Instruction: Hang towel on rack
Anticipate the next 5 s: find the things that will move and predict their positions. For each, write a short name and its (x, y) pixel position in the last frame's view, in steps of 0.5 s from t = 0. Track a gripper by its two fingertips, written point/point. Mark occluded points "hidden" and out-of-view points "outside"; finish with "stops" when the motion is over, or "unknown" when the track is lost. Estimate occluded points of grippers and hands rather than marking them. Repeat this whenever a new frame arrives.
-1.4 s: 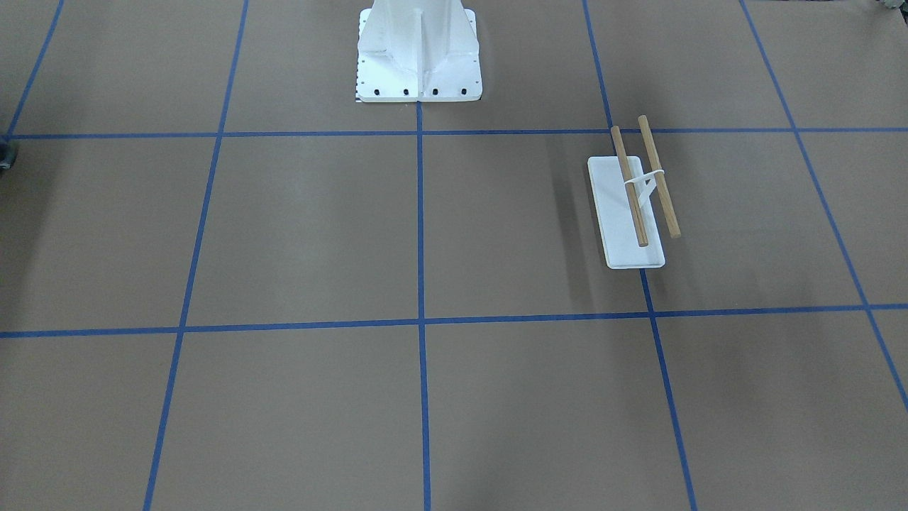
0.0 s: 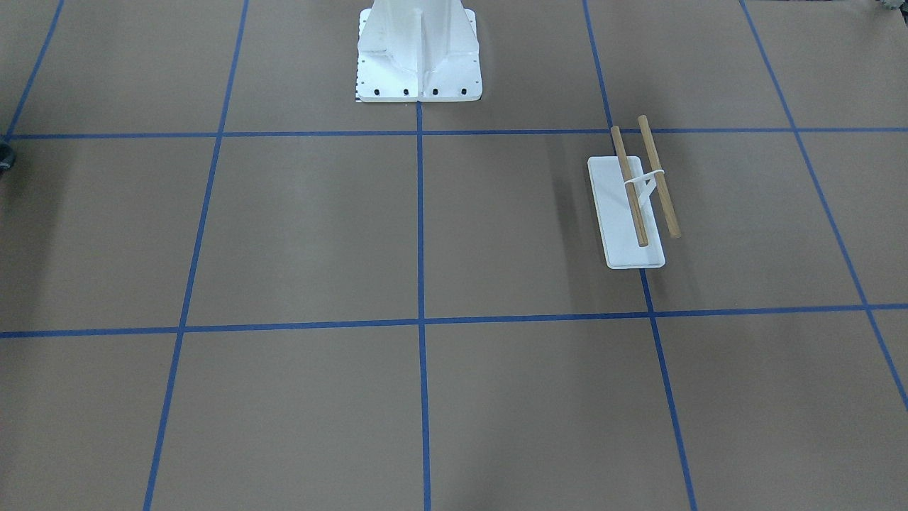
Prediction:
grey and blue towel: (3, 155) (3, 155) (3, 155) (3, 155) (3, 155) (3, 155) (3, 155) (16, 201) (37, 272) (73, 335) (195, 357)
robot's left gripper: outside outside outside outside outside outside outside outside outside outside (826, 341)/(761, 326)
robot's right gripper: outside outside outside outside outside outside outside outside outside (53, 344)/(52, 345) (182, 353)/(181, 353)

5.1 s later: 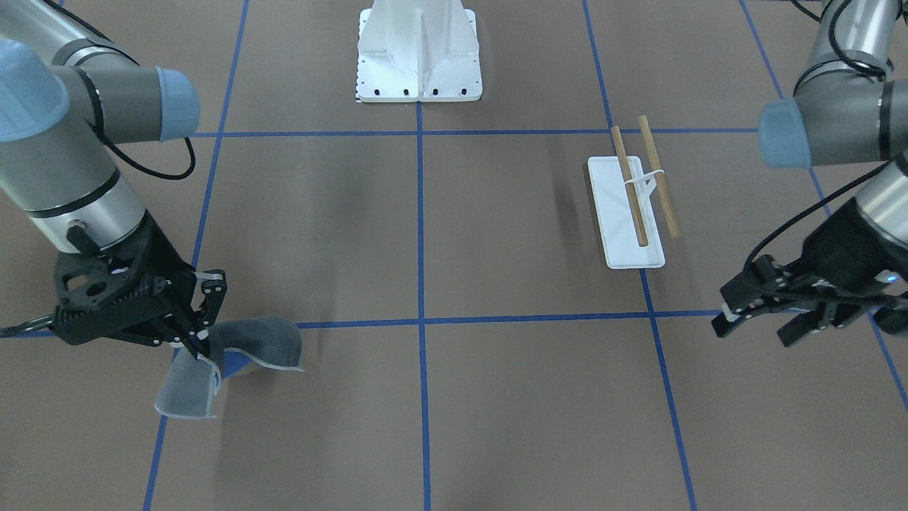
grey and blue towel: (223, 362) (286, 344) (350, 326) (413, 309) (419, 306) (422, 307) (419, 313) (418, 316) (433, 303) (443, 295) (449, 294)
robot's left gripper: (781, 342)/(719, 332) (619, 371)/(571, 389) (511, 358)/(468, 390) (474, 343)/(433, 374) (473, 338)/(434, 364) (506, 333)/(470, 359) (550, 331)/(518, 354) (553, 320)/(523, 336) (528, 305)/(503, 325) (495, 288)/(470, 308) (464, 283)/(447, 296)
robot's right gripper: (207, 351)/(206, 352) (310, 332)/(309, 332) (385, 303)/(383, 303) (433, 278)/(432, 278) (440, 273)/(439, 274) (442, 273)/(441, 273) (427, 285)/(426, 285) (438, 273)/(436, 274) (449, 259)/(448, 259) (460, 253)/(459, 253) (462, 253)/(461, 254)

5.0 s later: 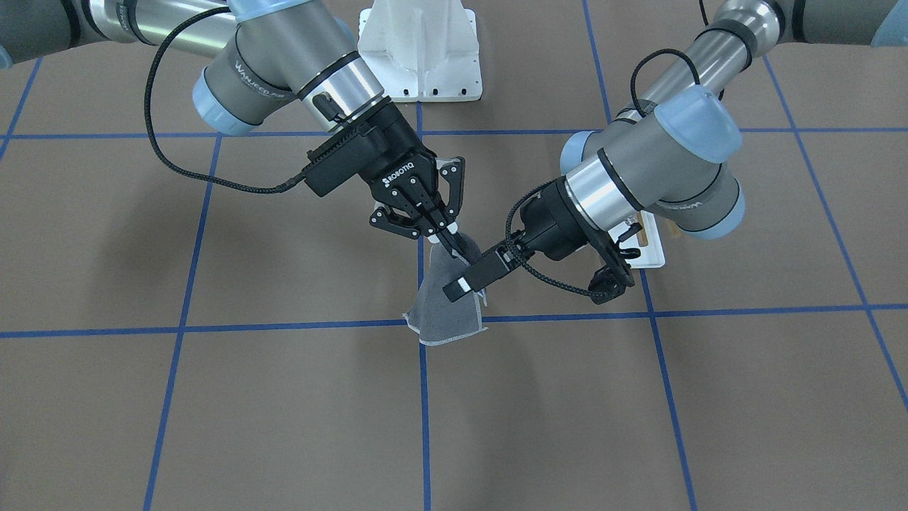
grey and blue towel: (448, 294) (452, 296) (455, 298) (463, 290) (480, 271) (534, 249) (589, 226) (639, 206) stops
robot's left gripper: (466, 283)/(447, 296) (454, 291)/(453, 291) (455, 291)/(454, 292) (457, 290)/(456, 291) (480, 257)/(479, 257) (547, 203)/(546, 203) (628, 192)/(628, 192) (672, 186)/(672, 186) (693, 185)/(692, 185) (723, 198)/(715, 200) (778, 211)/(759, 209)
robot's right gripper: (462, 253)/(461, 254) (462, 250)/(461, 251) (468, 234)/(442, 251) (433, 212)/(380, 247) (303, 302)/(243, 322) (148, 374)/(80, 395) (7, 380)/outside outside outside outside outside

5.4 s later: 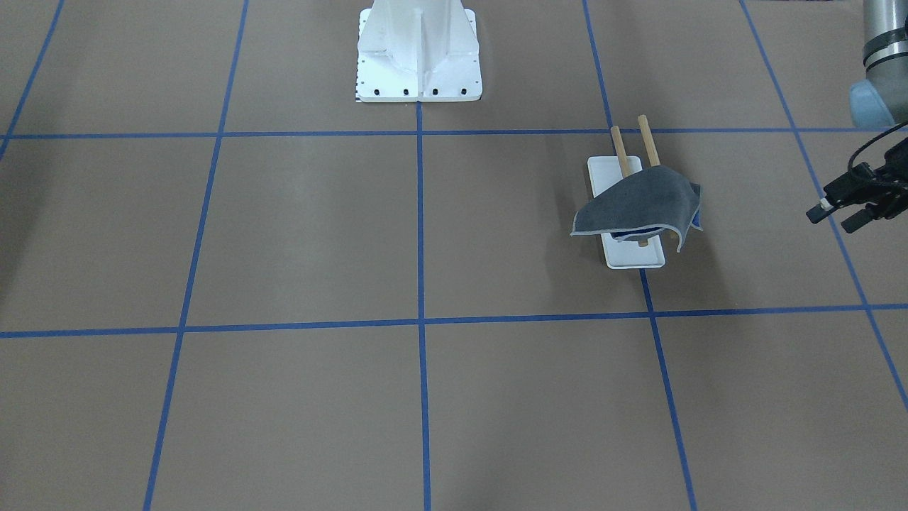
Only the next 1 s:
robot's left gripper: (841, 230)/(809, 221) outside/(905, 235) outside

